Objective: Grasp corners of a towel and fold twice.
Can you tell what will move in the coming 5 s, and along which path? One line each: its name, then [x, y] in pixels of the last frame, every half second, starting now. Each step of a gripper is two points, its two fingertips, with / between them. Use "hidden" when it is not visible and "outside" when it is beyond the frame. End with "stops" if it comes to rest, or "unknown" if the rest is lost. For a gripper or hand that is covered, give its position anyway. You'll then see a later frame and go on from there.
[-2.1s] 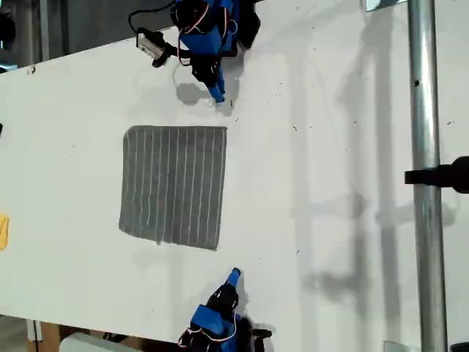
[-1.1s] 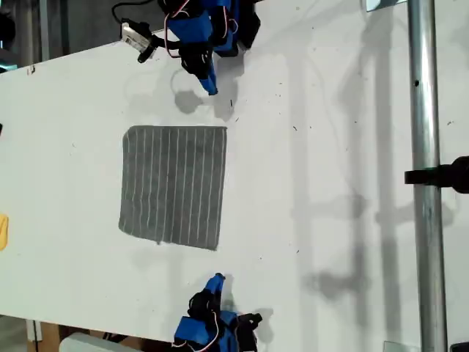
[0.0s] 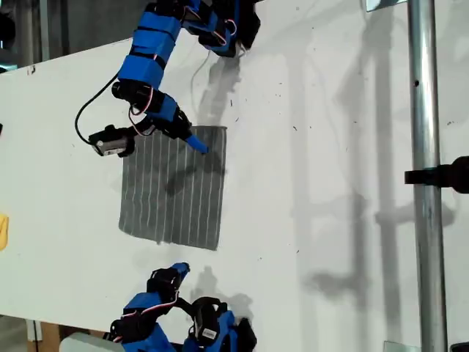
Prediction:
gray striped towel: [173, 185] [173, 185] [172, 185] [172, 185] [171, 185] [171, 185] [172, 185] [186, 190] [196, 190] [180, 178] [170, 178]
robot's left gripper: [185, 259]/[185, 259] [189, 258]/[189, 258] [194, 259]/[194, 259] [195, 259]/[194, 264] [192, 246]/[186, 260] [211, 240]/[206, 253] [209, 236]/[209, 236] [215, 249]/[215, 250] [208, 254]/[208, 255] [171, 224]/[170, 225] [146, 223]/[146, 224]
robot's right gripper: [187, 124]/[200, 145] [201, 123]/[217, 141] [207, 128]/[215, 138] [207, 135]/[208, 135] [209, 135]/[209, 136] [209, 136]/[210, 136] [210, 137]/[210, 137] [230, 145]/[230, 146] [221, 143]/[221, 143] [173, 119]/[173, 120] [164, 122]/[164, 122]

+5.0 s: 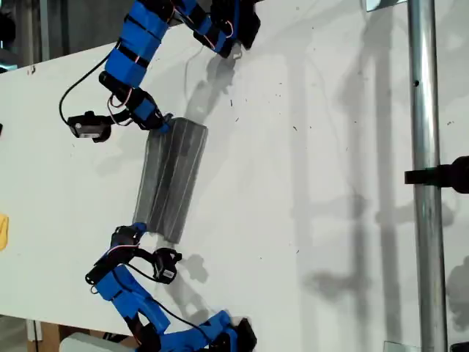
gray striped towel: [170, 178] [177, 181] [181, 179] [185, 178] [185, 178] [185, 178] [182, 183] [191, 161] [208, 135] [196, 164] [196, 164]
robot's left gripper: [146, 223]/[146, 224] [169, 230]/[168, 231] [180, 238]/[176, 254] [172, 261]/[170, 278] [219, 269]/[219, 270] [232, 267]/[232, 267] stops
robot's right gripper: [164, 122]/[164, 122] [199, 130]/[199, 130] [199, 122]/[206, 137] [191, 93]/[196, 119] [223, 70]/[218, 103] [214, 97]/[205, 128] [201, 126]/[196, 147] [199, 119]/[199, 120] [204, 98]/[204, 99] [172, 156]/[165, 170] [184, 119]/[184, 119]

